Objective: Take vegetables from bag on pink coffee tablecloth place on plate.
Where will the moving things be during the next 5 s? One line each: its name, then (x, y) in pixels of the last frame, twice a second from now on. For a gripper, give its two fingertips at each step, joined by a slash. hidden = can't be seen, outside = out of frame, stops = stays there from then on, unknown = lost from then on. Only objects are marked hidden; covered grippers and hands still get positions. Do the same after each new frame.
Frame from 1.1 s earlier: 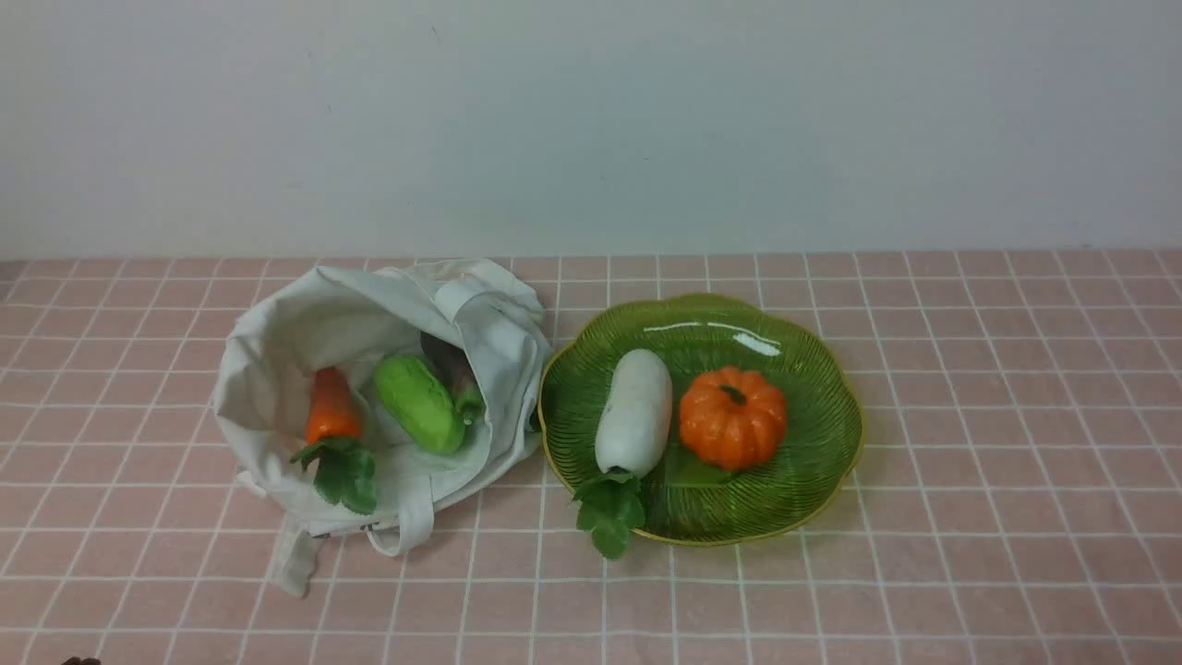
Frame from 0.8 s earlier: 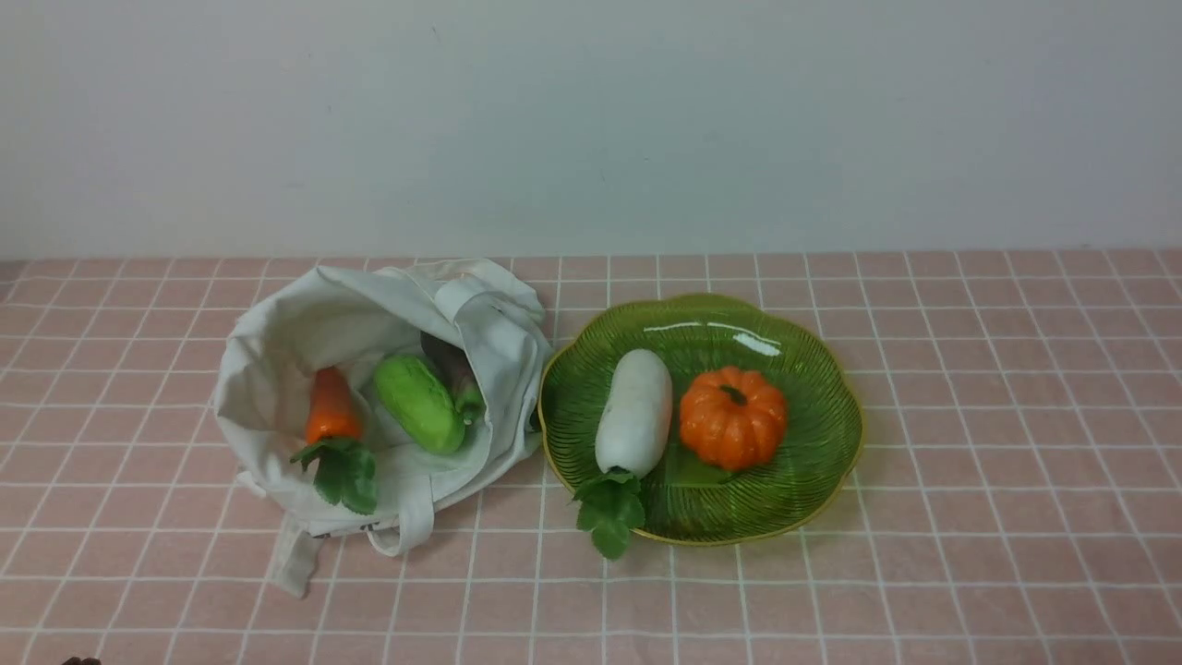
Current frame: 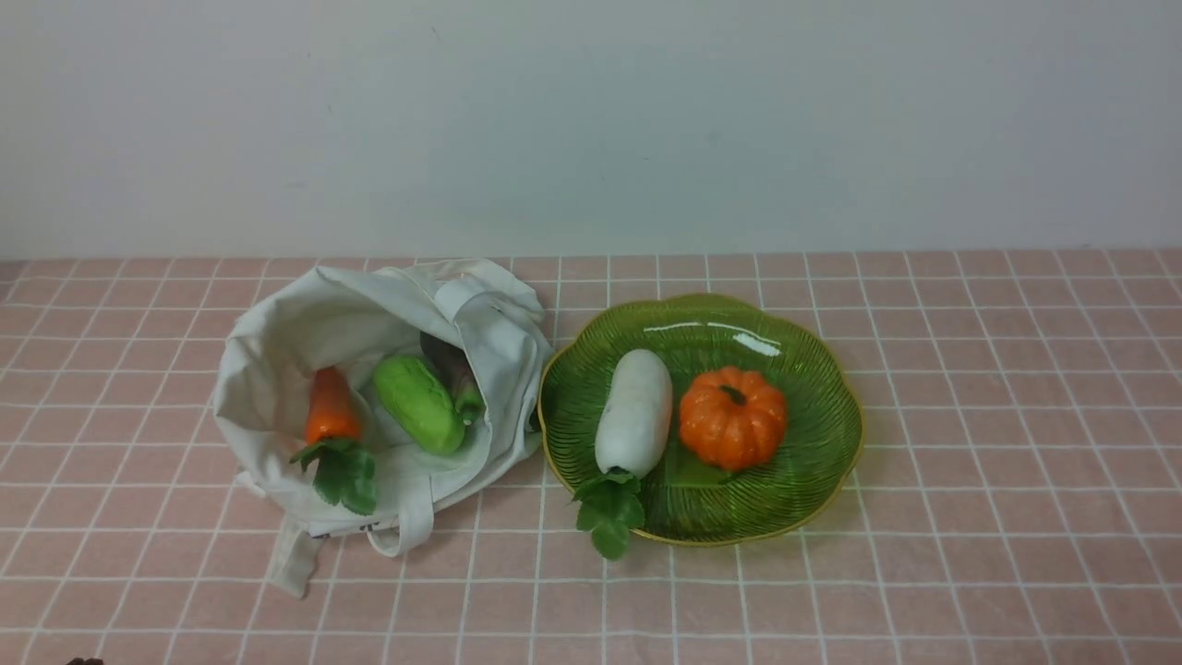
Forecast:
robot's left gripper: outside (153, 654)/(153, 654) (200, 557)/(200, 557) (376, 465)/(414, 461) (433, 397)/(492, 384) (421, 412)/(478, 403) (387, 396)/(444, 386) (421, 389)/(474, 367) (413, 388)/(466, 369) (395, 402)/(442, 383) (408, 407)/(446, 385)

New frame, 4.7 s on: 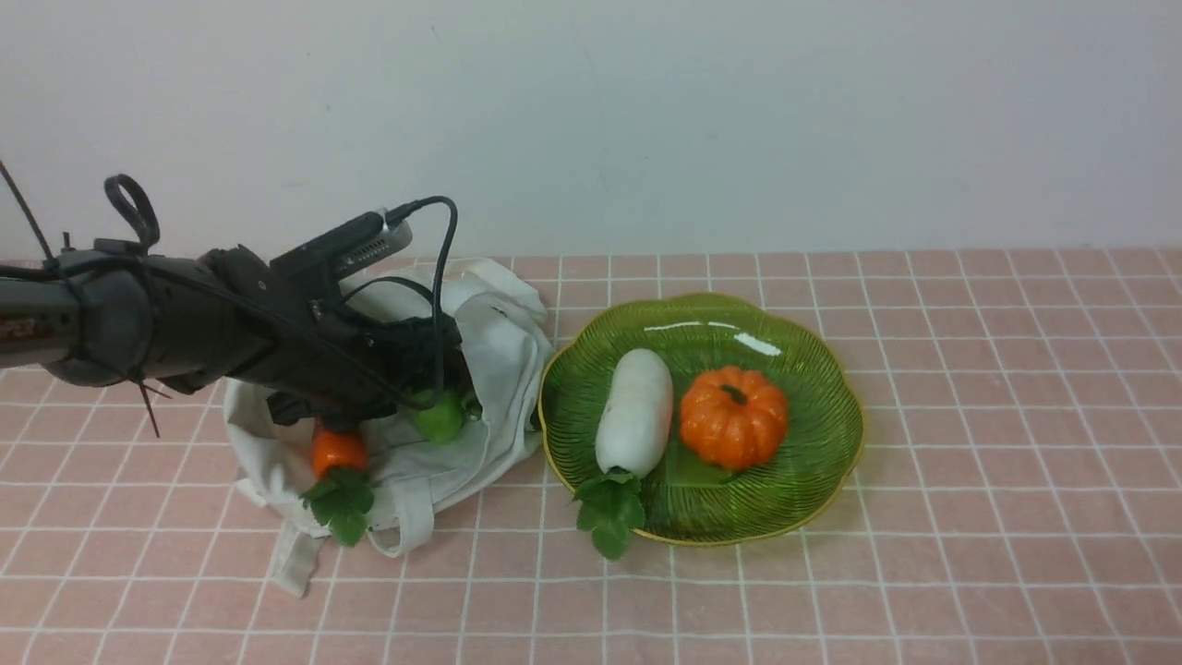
green cucumber: (430, 392) (427, 396) (527, 368) (652, 332) (690, 335) (700, 348) stops
robot's left gripper: (396, 403)/(440, 381) (409, 410)/(451, 395) (353, 421)/(410, 416) (631, 332)/(680, 352) (650, 343)/(715, 368) (493, 206)/(511, 215) (79, 406)/(79, 406) outside (11, 609)/(11, 609) (85, 659)/(85, 659) outside

